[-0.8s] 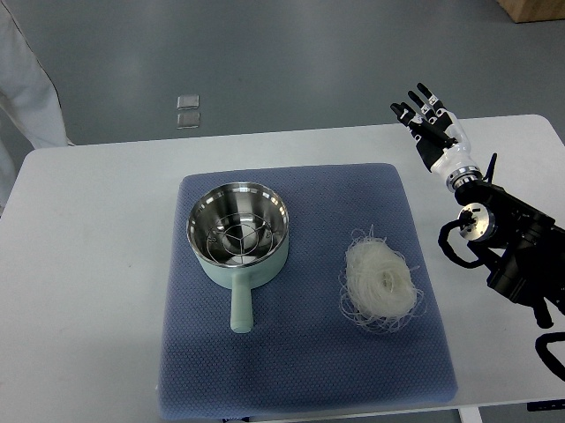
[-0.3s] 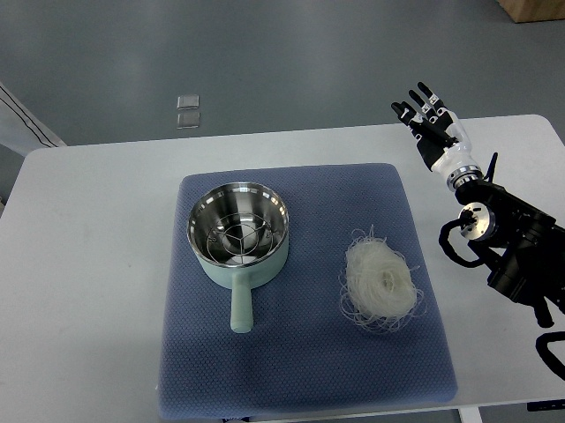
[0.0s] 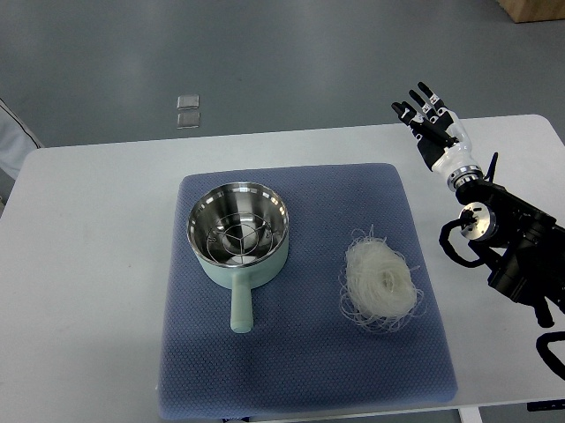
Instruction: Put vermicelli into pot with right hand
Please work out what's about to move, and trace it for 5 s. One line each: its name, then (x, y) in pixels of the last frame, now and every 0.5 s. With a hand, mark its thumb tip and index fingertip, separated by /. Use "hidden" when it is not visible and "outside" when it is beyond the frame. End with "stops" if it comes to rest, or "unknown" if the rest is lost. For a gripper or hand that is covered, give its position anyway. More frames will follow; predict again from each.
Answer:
white vermicelli bundle: (380, 282) (380, 282) (380, 282) (380, 282) (380, 282) (380, 282) (380, 283) (381, 286) (382, 286) (377, 242) (329, 174)
black and white robot hand: (393, 106)/(403, 103) (398, 100)/(409, 97) (395, 101)/(408, 89) (412, 190)/(384, 152) (420, 272)/(359, 222) (404, 301)/(343, 256) (395, 306)/(342, 265) (386, 293)/(353, 273) (380, 278)/(355, 269) (379, 232)/(356, 220) (331, 162)/(305, 149)

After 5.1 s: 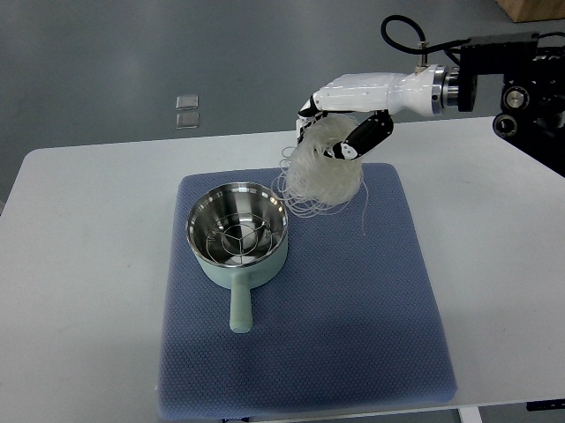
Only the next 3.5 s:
white vermicelli bundle: (323, 166) (254, 200) (226, 219) (237, 225) (245, 229) stops
black and white robot hand: (326, 153)/(299, 141) (258, 187)/(231, 173) (234, 204)/(200, 181) (250, 207)/(204, 167) (259, 197)/(204, 143) (258, 162)/(208, 102) (329, 132)/(313, 103) (391, 106)/(408, 103)

